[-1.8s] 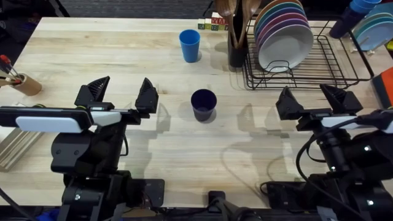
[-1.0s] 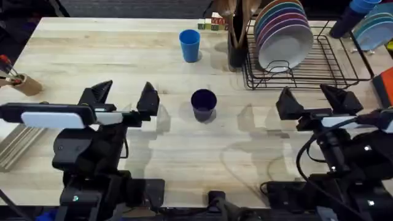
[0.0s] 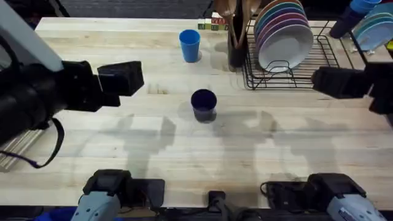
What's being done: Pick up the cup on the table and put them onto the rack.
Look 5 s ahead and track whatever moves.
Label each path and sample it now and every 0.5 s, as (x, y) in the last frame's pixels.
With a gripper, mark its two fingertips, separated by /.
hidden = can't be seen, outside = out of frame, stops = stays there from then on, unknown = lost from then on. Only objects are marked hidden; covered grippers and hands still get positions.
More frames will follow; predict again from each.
dark purple cup: (204, 105) (204, 105) (204, 105) (204, 105) (204, 105) (204, 105) (204, 105) (204, 105) (204, 105) (207, 104) (212, 67)
right gripper: (313, 77)/(314, 87) (294, 72)/(303, 85) (288, 74)/(302, 85) (250, 77)/(259, 91) (219, 80)/(224, 95) (217, 79)/(221, 95) (206, 89)/(212, 102) (195, 98)/(206, 109) (196, 99)/(208, 110) (210, 99)/(214, 104) (217, 60)/(221, 66)

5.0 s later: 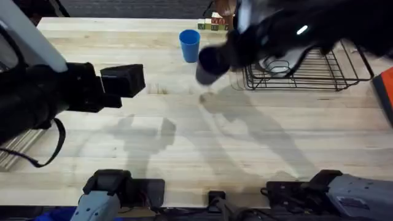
dark purple cup: (212, 65) (256, 45) (285, 34) (275, 48) (264, 63) (260, 68) stops
right gripper: (217, 58)/(222, 63) (265, 35)/(269, 41) (297, 22)/(300, 28) (284, 37)/(287, 42) (271, 51)/(274, 57) (264, 56)/(268, 62) (261, 57)/(267, 63) (255, 58)/(267, 65) (262, 49)/(275, 58) (274, 39)/(285, 50) (292, 33)/(294, 44)

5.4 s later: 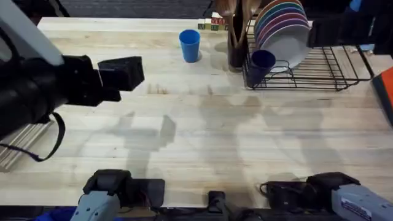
blue cup: (190, 45) (190, 45) (190, 45) (190, 45) (190, 45) (190, 45) (189, 46) (188, 48) (186, 47) (187, 44) (209, 46)
left gripper: (144, 79)/(141, 58) (157, 51)/(155, 32) (178, 37)/(178, 20) (188, 34)/(191, 19) (190, 34)/(194, 19) (189, 40)/(193, 27) (185, 40)/(189, 30) (180, 42)/(183, 36) (178, 42)/(181, 38) (179, 38)/(183, 33) (199, 41)/(205, 35)
right gripper: (309, 34)/(309, 47) (309, 34)/(309, 46) (310, 30)/(308, 43) (310, 27)/(308, 40) (310, 26)/(308, 39) (308, 26)/(306, 39) (305, 27)/(304, 40) (305, 27)/(304, 40) (305, 25)/(304, 38) (305, 23)/(304, 36) (314, 35)/(312, 48)

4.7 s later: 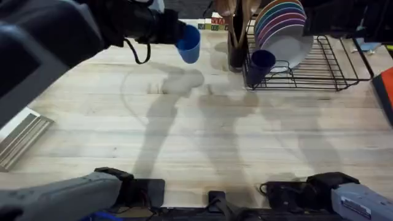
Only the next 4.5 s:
blue cup: (188, 44) (222, 47) (252, 33) (263, 32) (265, 36) (266, 41) (263, 46) (261, 51) (263, 57) (266, 63)
left gripper: (180, 37)/(185, 31) (212, 43)/(219, 37) (243, 31)/(252, 22) (254, 31)/(263, 22) (255, 34)/(265, 27) (256, 40)/(264, 33) (253, 45)/(261, 39) (251, 50)/(259, 45) (251, 52)/(261, 45) (251, 53)/(264, 45)
right gripper: (305, 23)/(304, 36) (321, 43)/(317, 56) (339, 69)/(347, 83) stops

